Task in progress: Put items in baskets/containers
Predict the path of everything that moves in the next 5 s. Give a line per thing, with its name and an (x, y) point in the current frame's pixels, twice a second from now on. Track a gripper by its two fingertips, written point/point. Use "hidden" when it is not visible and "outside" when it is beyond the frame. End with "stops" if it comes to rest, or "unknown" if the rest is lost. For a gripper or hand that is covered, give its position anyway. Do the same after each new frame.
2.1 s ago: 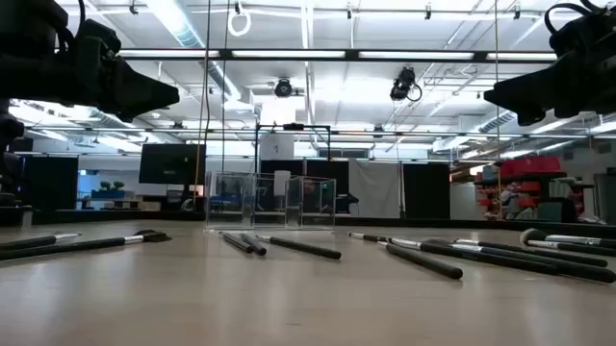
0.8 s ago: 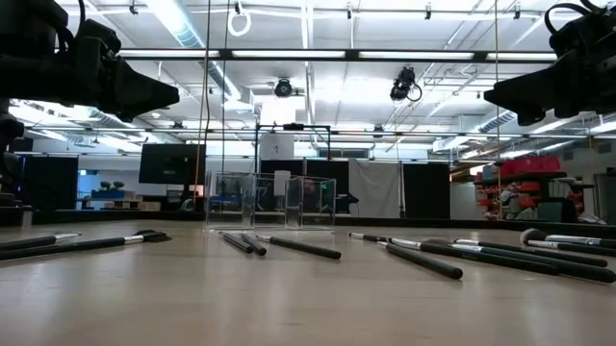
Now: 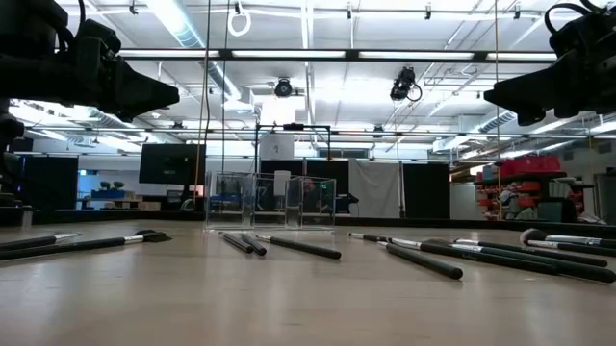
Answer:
robot's left gripper: (178, 101)/(176, 95) (178, 101)/(176, 95) (178, 101)/(176, 95) (178, 101)/(176, 95) (178, 101)/(176, 95) (178, 101)/(176, 95) (178, 101)/(176, 95) (178, 101)/(176, 95) (179, 83)/(177, 75) (175, 70)/(176, 58) (175, 87)/(178, 78)

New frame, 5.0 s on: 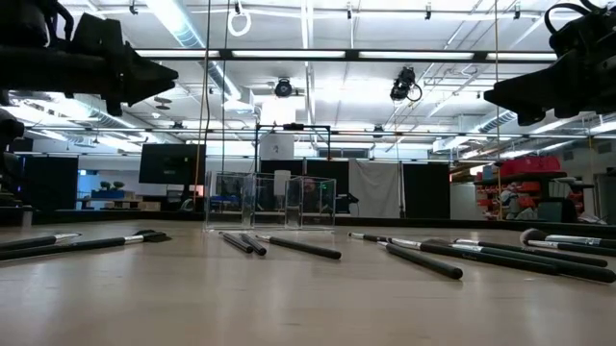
robot's left gripper: (175, 86)/(178, 77) (175, 96)/(178, 88) (175, 96)/(178, 89) (178, 91)/(178, 82) (179, 69)/(173, 56) (203, 89)/(200, 78) (226, 111)/(219, 102) (249, 92)/(244, 83) stops
robot's right gripper: (493, 90)/(484, 97) (493, 90)/(484, 97) (493, 90)/(484, 97) (493, 90)/(484, 97) (493, 90)/(484, 97) (492, 75)/(483, 83) (489, 65)/(481, 75) (466, 96)/(462, 105) (568, 183)/(565, 193) (559, 222)/(557, 225) (565, 243)/(561, 244)

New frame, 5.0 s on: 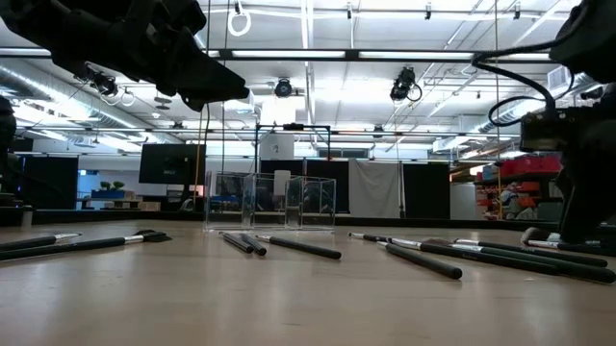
large fluffy makeup brush: (577, 240) (559, 238) (490, 195) (378, 77) (295, 126) (291, 161) (298, 185) stops
robot's left gripper: (249, 93)/(244, 84) (249, 93)/(244, 85) (249, 93)/(244, 84) (251, 86)/(246, 78) (250, 88)/(245, 81) (249, 90)/(245, 82) (249, 90)/(245, 82) (242, 109)/(238, 99) (172, 181)/(165, 171) (101, 192)/(64, 183) (66, 249)/(27, 248)
robot's right gripper: (566, 242)/(561, 243) (533, 254)/(533, 254) (443, 181)/(443, 182) (353, 47)/(353, 47) (276, 105)/(277, 106) (276, 139)/(277, 140) (273, 148)/(276, 150) (269, 101)/(273, 105) (290, 65)/(291, 67) (294, 82)/(294, 83) (294, 81)/(294, 83)

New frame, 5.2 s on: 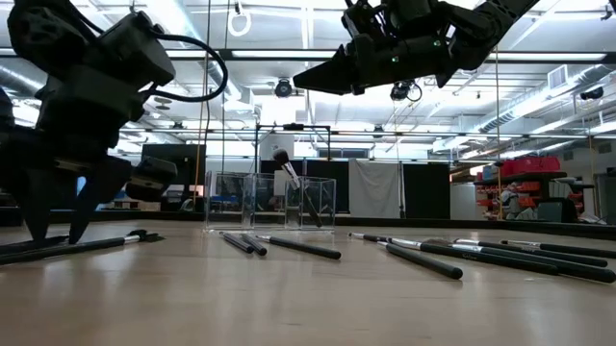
large fluffy makeup brush: (298, 186) (298, 186) (303, 187) (310, 187) stops
thin fine-tipped makeup brush: (29, 245) (102, 244) (184, 238) (233, 236) (241, 236) (248, 233) (255, 230) (253, 226) (267, 188) (324, 125) (352, 84)
flat dark-bristled makeup brush: (79, 248) (155, 244) (193, 242) (240, 239) (245, 239) (253, 238) (260, 237) (262, 237) (267, 236) stops
clear acrylic organizer: (270, 202) (270, 202) (276, 202) (285, 202) (287, 202) stops
slim black makeup brush: (236, 242) (236, 242) (265, 241) (318, 238) (342, 237) (345, 238) stops
slim black makeup brush: (253, 243) (253, 243) (285, 241) (341, 239) (357, 239) stops
slim black makeup brush: (299, 246) (299, 246) (324, 245) (367, 242) (374, 242) stops
black and silver makeup brush: (420, 259) (420, 259) (424, 259) (434, 259) (446, 259) stops
robot's left gripper: (68, 254)/(37, 253) (78, 264)/(73, 264) (176, 249)/(172, 249) (195, 251)/(193, 252) (217, 237)/(215, 237) (220, 237)/(218, 237) (228, 228)/(226, 228) (234, 220)/(232, 221) (257, 172)/(257, 171) (259, 85)/(259, 84) (258, 95)/(258, 95)
robot's right gripper: (294, 81)/(294, 83) (293, 80)/(293, 82) (294, 82)/(293, 83) (309, 126)/(306, 131) (252, 190)/(254, 192) (231, 230)/(235, 225) (242, 238)/(244, 234) (244, 237)/(244, 237) (252, 201)/(252, 201) (325, 100)/(325, 100) (335, 93)/(336, 93)

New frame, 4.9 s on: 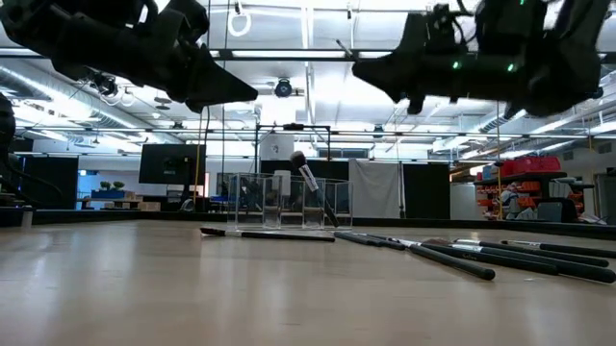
thin fine-tipped makeup brush: (370, 77) (313, 97) (297, 94) (296, 92) (291, 89) (287, 86) (283, 90) (278, 111) (275, 125) (269, 138) (259, 130)
robot's left gripper: (257, 95)/(257, 95) (260, 102)/(260, 102) (265, 87)/(267, 81) (268, 71)/(271, 62) (270, 63)/(272, 53) (270, 58)/(271, 52) (271, 52)/(271, 51) (270, 67)/(270, 67) (264, 97)/(265, 96) (261, 102)/(262, 101) (255, 107)/(256, 106)
robot's right gripper: (351, 71)/(352, 72) (289, 82)/(289, 83) (283, 90)/(283, 91) (282, 89)/(283, 90) (269, 90)/(269, 91) (267, 75)/(268, 76) (266, 78)/(267, 79) (263, 106)/(267, 114) (265, 132)/(273, 137) (266, 142)/(272, 146) (271, 145)/(280, 145)

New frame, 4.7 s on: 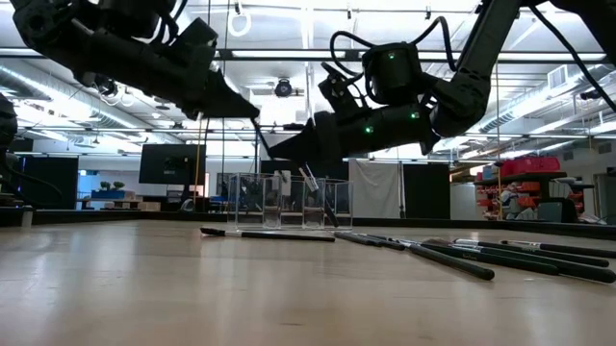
thin fine-tipped makeup brush: (265, 145) (255, 120) (251, 143) (247, 165) (243, 187) stops
flat dark-bristled makeup brush: (268, 235) (268, 235) (268, 235) (268, 235) (268, 235) (269, 235) (270, 235) (271, 235) (266, 219) (263, 204) (262, 197)
robot's left gripper: (257, 114)/(258, 113) (248, 94)/(248, 93) (232, 122)/(232, 121) (232, 149)/(235, 147) (240, 110)/(242, 104) (234, 116)/(232, 108) (227, 157)/(224, 150) (222, 167)/(218, 164) (210, 214)/(203, 218) (218, 205)/(212, 210) (218, 204)/(217, 205)
robot's right gripper: (269, 153)/(277, 153) (271, 143)/(280, 144) (271, 146)/(279, 147) (267, 148)/(267, 154) (272, 179)/(274, 182) (257, 225)/(262, 224) (252, 253)/(255, 251) (252, 234)/(252, 234) (244, 215)/(244, 215) (240, 196)/(240, 197) (240, 188)/(240, 189)

